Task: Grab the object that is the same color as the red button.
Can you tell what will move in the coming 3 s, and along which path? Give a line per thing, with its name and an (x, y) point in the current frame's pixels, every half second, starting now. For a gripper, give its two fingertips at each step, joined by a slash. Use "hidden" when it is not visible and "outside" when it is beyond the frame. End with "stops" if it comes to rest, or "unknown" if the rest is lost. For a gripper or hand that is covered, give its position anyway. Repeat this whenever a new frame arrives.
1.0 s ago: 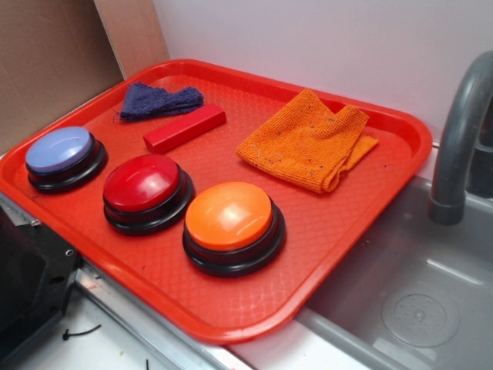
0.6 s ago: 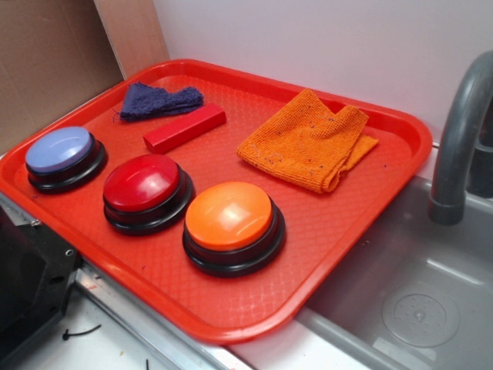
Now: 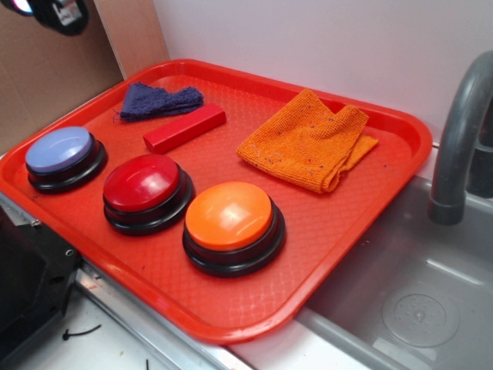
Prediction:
red rectangular block: (185, 129) (185, 129) (185, 129) (185, 129) (186, 130) (176, 131) (169, 132)
robot's right gripper: (39, 11)/(78, 25) (96, 42)/(131, 58) (146, 91)/(181, 106) (179, 112)/(212, 131) (179, 124)/(209, 141) (177, 127)/(203, 139) (160, 97)/(190, 106)

